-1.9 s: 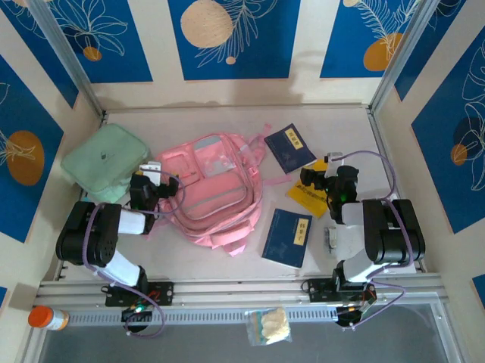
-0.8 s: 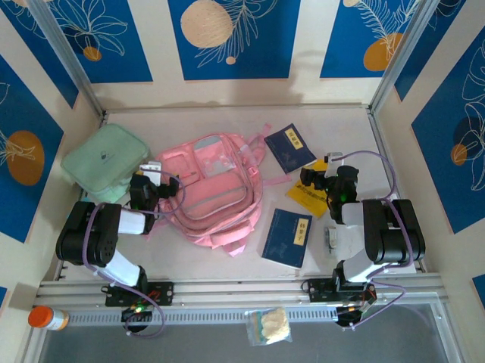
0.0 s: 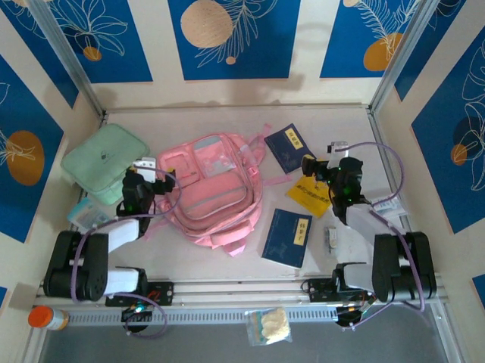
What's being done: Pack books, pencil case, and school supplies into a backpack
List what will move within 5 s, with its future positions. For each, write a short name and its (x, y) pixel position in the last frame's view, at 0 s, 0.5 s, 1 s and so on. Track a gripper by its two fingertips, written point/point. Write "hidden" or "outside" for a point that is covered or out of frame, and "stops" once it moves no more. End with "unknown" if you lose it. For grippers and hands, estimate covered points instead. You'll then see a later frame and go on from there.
left gripper: (170, 168)/(173, 170) (153, 161)/(156, 163) (163, 179)/(166, 182) (179, 197)/(182, 200) (194, 210)/(195, 214) (200, 204)/(202, 207) (198, 190)/(200, 194) (193, 182)/(195, 185) (195, 188)/(197, 192) (200, 199)/(201, 203) (204, 204)/(206, 208)
right gripper: (308, 156)/(305, 158) (322, 154)/(319, 157) (280, 171)/(278, 175) (255, 180)/(254, 184) (237, 188)/(236, 192) (245, 191)/(244, 195) (236, 198)/(235, 201) (240, 184)/(240, 189) (250, 169)/(251, 175) (254, 161)/(257, 171) (258, 159)/(262, 167)

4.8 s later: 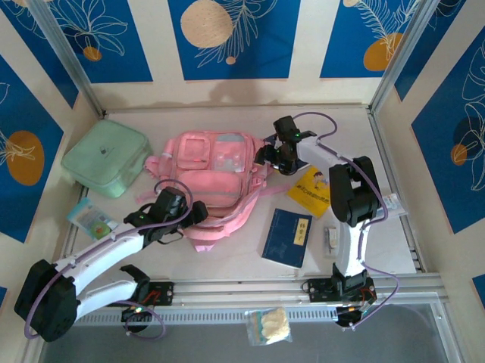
pink backpack: (212, 183) (216, 180) (224, 169) (225, 167) (221, 167) (216, 168) stops
left gripper: (202, 206)/(204, 210) (207, 201)/(208, 205) (202, 177)/(204, 181) (213, 183)/(216, 188) (234, 201)/(240, 208) (253, 206)/(263, 214) (259, 192)/(271, 199) (264, 185)/(276, 193) (257, 180)/(268, 187) (250, 182)/(257, 188) (253, 181)/(258, 186)
right gripper: (256, 157)/(261, 168) (261, 162)/(264, 166) (265, 171)/(267, 173) (264, 174)/(266, 177) (260, 177)/(263, 179) (258, 178)/(260, 180) (258, 177)/(261, 179) (260, 175)/(262, 177) (260, 174)/(263, 176) (259, 172)/(261, 174) (257, 171)/(259, 173)

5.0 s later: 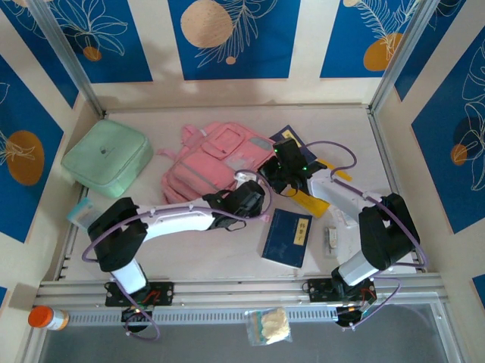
left gripper: (253, 181)/(258, 186) (256, 177)/(260, 181) (258, 173)/(261, 176) (261, 169)/(263, 171) (238, 181)/(240, 184) (230, 185)/(232, 187) (233, 188)/(235, 190) (228, 189)/(230, 192) (218, 196)/(220, 198) (216, 199)/(218, 202) (220, 199)/(222, 201)
right gripper: (257, 171)/(259, 173) (258, 169)/(260, 171) (259, 167)/(261, 170) (260, 166)/(262, 168) (255, 166)/(257, 169) (250, 166)/(256, 174) (243, 178)/(253, 192) (240, 182)/(246, 191) (244, 177)/(247, 181) (241, 183)/(246, 191) (230, 200)/(240, 215)

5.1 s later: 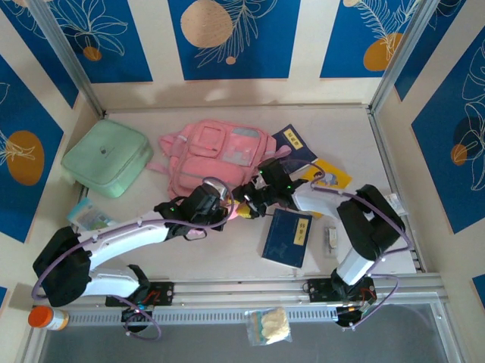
left gripper: (220, 199)/(222, 201) (223, 200)/(225, 202) (225, 197)/(227, 200) (229, 199)/(231, 202) (232, 201)/(234, 204) (236, 203)/(238, 206) (211, 204)/(214, 206) (201, 203)/(203, 205) (203, 203)/(205, 206) (203, 203)/(205, 205) (196, 198)/(198, 200)
right gripper: (228, 201)/(236, 212) (230, 200)/(232, 203) (248, 181)/(250, 183) (247, 187)/(249, 190) (245, 194)/(248, 196) (244, 200)/(246, 203) (247, 192)/(251, 196) (239, 195)/(247, 204) (226, 201)/(230, 217) (218, 200)/(218, 215) (213, 203)/(215, 209)

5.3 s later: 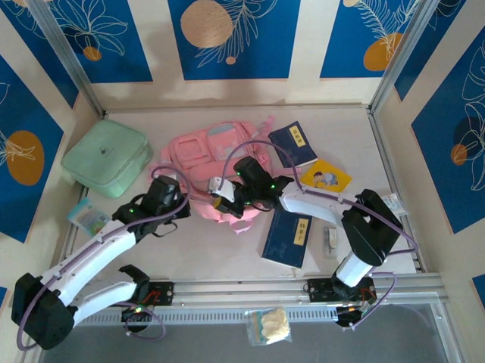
pink backpack: (214, 172) (214, 176) (214, 179) stops
left gripper: (186, 191)/(189, 194) (183, 186)/(186, 189) (180, 181)/(183, 185) (177, 175)/(180, 180) (254, 193)/(254, 201) (290, 188)/(290, 194) (297, 186)/(297, 191) (305, 183)/(305, 188) stops
right gripper: (214, 202)/(215, 207) (218, 196)/(216, 206) (222, 191)/(216, 206) (227, 185)/(217, 205) (288, 178)/(289, 189) (310, 186)/(323, 202) (310, 189)/(326, 208) (310, 192)/(329, 214) (314, 191)/(328, 208) (318, 190)/(328, 202) (322, 189)/(327, 197)

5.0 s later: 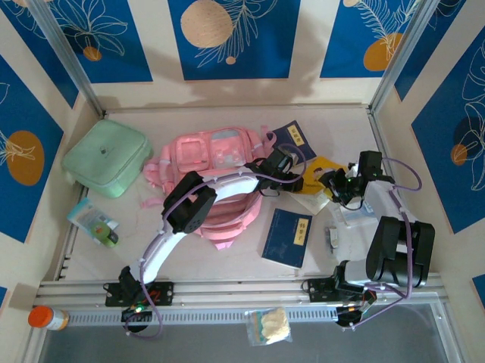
yellow picture book: (318, 184) (314, 174) (311, 164) (282, 160) (251, 159) (241, 156) (242, 157) (247, 158) (259, 166) (273, 174) (281, 179)
left gripper: (302, 182)/(302, 187) (286, 171)/(286, 175) (270, 159)/(270, 163) (248, 154)/(247, 160) (237, 152)/(235, 160) (234, 154)/(232, 161) (234, 156)/(232, 161) (239, 156)/(237, 161) (237, 170)/(235, 176) (235, 187)/(232, 195) (233, 197)/(230, 206)
right gripper: (322, 189)/(327, 197) (320, 179)/(324, 186) (317, 169)/(320, 176) (296, 165)/(298, 171) (274, 167)/(275, 174) (267, 165)/(269, 176) (262, 166)/(265, 176) (257, 168)/(260, 174) (267, 175)/(270, 180) (281, 184)/(283, 188) (289, 190)/(291, 194)

